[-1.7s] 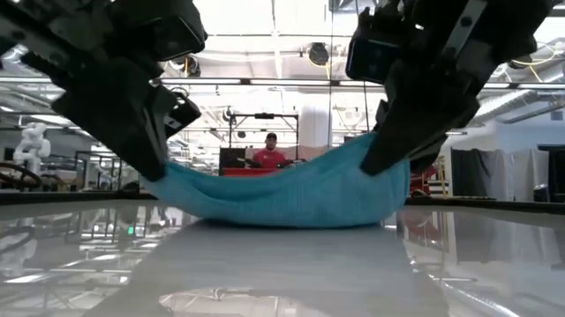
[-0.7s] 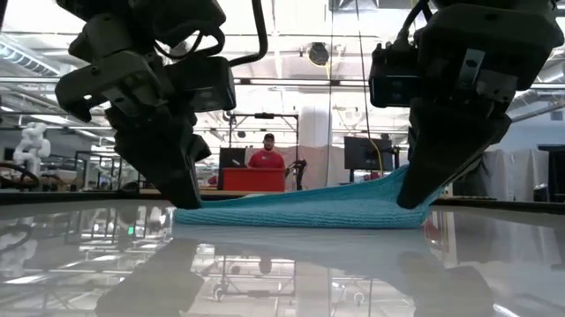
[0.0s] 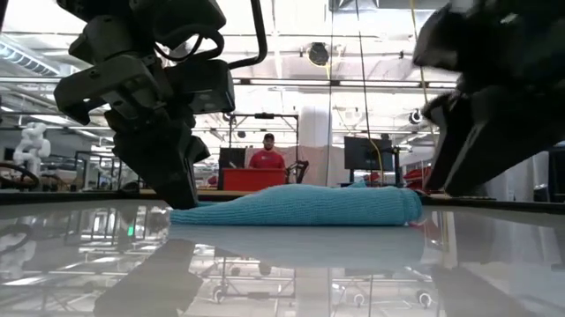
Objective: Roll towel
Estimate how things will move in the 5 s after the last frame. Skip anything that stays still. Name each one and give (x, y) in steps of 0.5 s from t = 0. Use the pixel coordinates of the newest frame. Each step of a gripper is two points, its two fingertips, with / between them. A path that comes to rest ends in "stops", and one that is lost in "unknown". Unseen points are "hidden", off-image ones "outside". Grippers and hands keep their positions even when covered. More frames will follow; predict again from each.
blue towel: (300, 206) (299, 207) (300, 207) (308, 209) (319, 209) (334, 209) (345, 210) (337, 212) (337, 213) (340, 214) (362, 205)
robot's left gripper: (191, 218)/(190, 217) (197, 217)/(196, 217) (199, 216)/(198, 216) (231, 165)/(226, 162) (276, 163)/(270, 166) (268, 208)/(261, 214) (263, 205)/(258, 208) (261, 148)/(242, 148) (226, 181)/(184, 202) (241, 220)/(209, 240) (240, 218)/(239, 219)
robot's right gripper: (451, 192)/(432, 189) (412, 196)/(389, 174) (395, 221)/(383, 207) (421, 228)/(420, 227) (431, 231)/(430, 231) (456, 227)/(455, 227) (476, 230)/(475, 230) (472, 237)/(472, 237) (474, 238)/(473, 238) (474, 239)/(473, 239) (492, 221)/(492, 221)

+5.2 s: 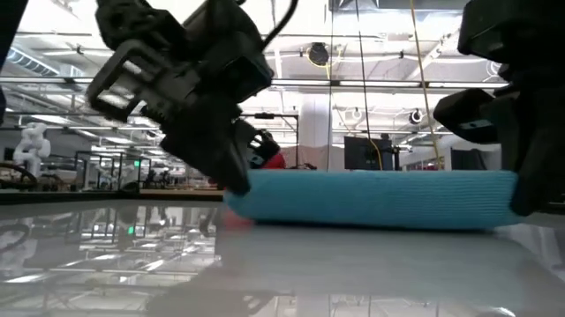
blue towel: (373, 200) (389, 206) (402, 208) (407, 207) (405, 207) (404, 207) (406, 208) (407, 208) (409, 209) (410, 209) (422, 208)
robot's left gripper: (242, 190)/(241, 190) (260, 159)/(260, 158) (278, 197)/(278, 196) (285, 190)/(285, 189) (287, 190)/(287, 189) (295, 194)/(294, 182) (303, 163)/(291, 146) (300, 153)/(272, 167) (320, 179)/(295, 200) (329, 180)/(310, 202) (317, 219)/(301, 236)
robot's right gripper: (526, 213)/(526, 212) (558, 222)/(545, 221) outside/(545, 204) (557, 204)/(495, 179) (509, 230)/(466, 198) (515, 233)/(482, 208) (518, 237)/(491, 215) (519, 236)/(503, 222) (515, 232)/(505, 224) (517, 234)/(507, 226) (519, 200)/(506, 192)

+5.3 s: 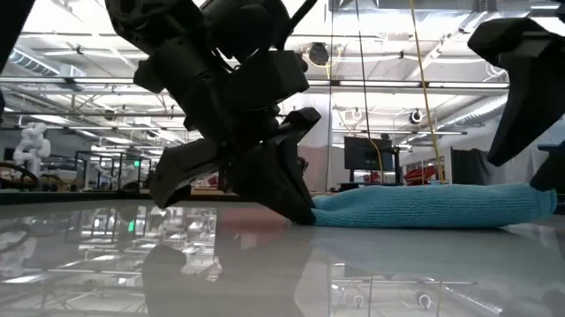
blue towel: (431, 207) (427, 207) (417, 207) (410, 206) (401, 205) (396, 204) (400, 206) (391, 207) stops
robot's left gripper: (300, 238)/(299, 239) (295, 241)/(294, 242) (277, 234)/(277, 234) (257, 210)/(256, 209) (247, 195)/(247, 195) (250, 189)/(250, 189) (259, 189)/(259, 189) (256, 185)/(256, 185) (250, 164)/(250, 163) (234, 207)/(229, 203) (251, 146)/(203, 135)
robot's right gripper: (536, 185)/(496, 164) (534, 223)/(494, 194) (521, 226)/(519, 224) (563, 220)/(563, 221) (561, 220)/(545, 221) (556, 179)/(490, 164) (550, 238)/(478, 201) (488, 241)/(484, 238) (508, 235)/(507, 236) (494, 211)/(494, 212) (502, 210)/(501, 211)

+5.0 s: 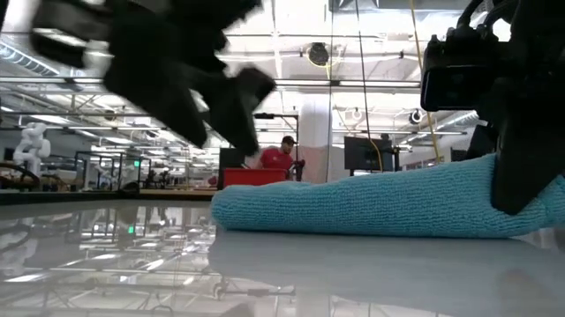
blue towel: (392, 204) (393, 203) (398, 200) (403, 197) (406, 196) (405, 201) (405, 201) (402, 207) (401, 210) stops
robot's left gripper: (251, 146)/(203, 135) (265, 174)/(219, 205) (264, 219)/(238, 236) (258, 189)/(255, 187) (273, 174)/(272, 171) (274, 194)/(273, 192) (275, 201)/(274, 199) (279, 211)/(279, 209) (302, 178)/(289, 155) (278, 178)/(235, 190) (300, 186)/(269, 212)
robot's right gripper: (502, 210)/(501, 211) (497, 207)/(496, 208) (490, 202)/(490, 203) outside/(562, 217) outside outside/(526, 159) (543, 194)/(477, 161) (529, 221)/(478, 189) (545, 242)/(492, 211) (533, 240)/(513, 227) (532, 242)/(531, 242)

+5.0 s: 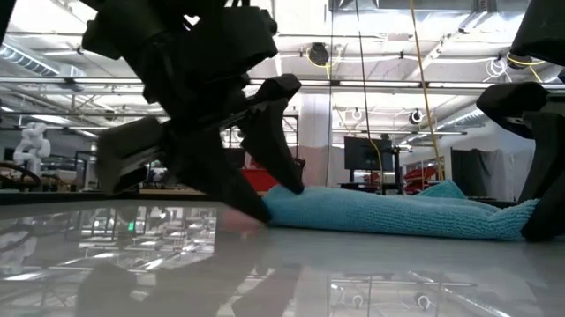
blue towel: (403, 214) (406, 217) (409, 201) (402, 202) (397, 207) (397, 209) (395, 208) (393, 209) (391, 210) (405, 205) (403, 207)
robot's left gripper: (300, 186)/(269, 212) (298, 215)/(283, 228) (273, 191)/(272, 190) (256, 178)/(256, 177) (253, 212)/(253, 211) (252, 215)/(252, 214) (253, 212)/(253, 211) (253, 209)/(253, 208) (265, 200)/(264, 198) (266, 178)/(256, 163) (284, 122)/(249, 132)
robot's right gripper: (532, 242)/(531, 242) (535, 243)/(534, 242) (555, 201)/(554, 201) (541, 213)/(541, 213) (526, 206)/(520, 208) outside/(533, 207) outside/(541, 157) (542, 242)/(489, 205) (516, 238)/(515, 237) outside outside

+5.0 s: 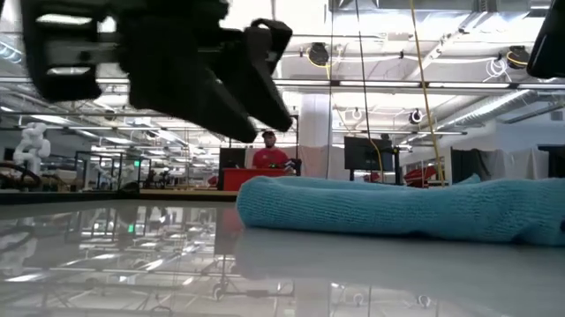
blue towel: (403, 208) (412, 195) (415, 192) (416, 195) (404, 196) (398, 193) (393, 190) (380, 200) (377, 205) (377, 208) (375, 211)
robot's left gripper: (285, 124)/(251, 132) (309, 183)/(278, 216) (325, 168)/(293, 210) (319, 200)/(285, 224) (233, 225)/(232, 225) (218, 209)/(217, 209) (242, 213)/(242, 212) (231, 221)/(231, 221) (265, 209)/(253, 194) (274, 154)/(240, 146) (273, 182)/(234, 198)
robot's right gripper: outside (547, 188)/(546, 188) (546, 186)/(546, 186) outside outside/(555, 178) (537, 97)/(459, 96) (540, 182)/(441, 137) (519, 213)/(469, 175) (520, 263)/(480, 228) (518, 267)/(496, 248) (519, 268)/(515, 265)

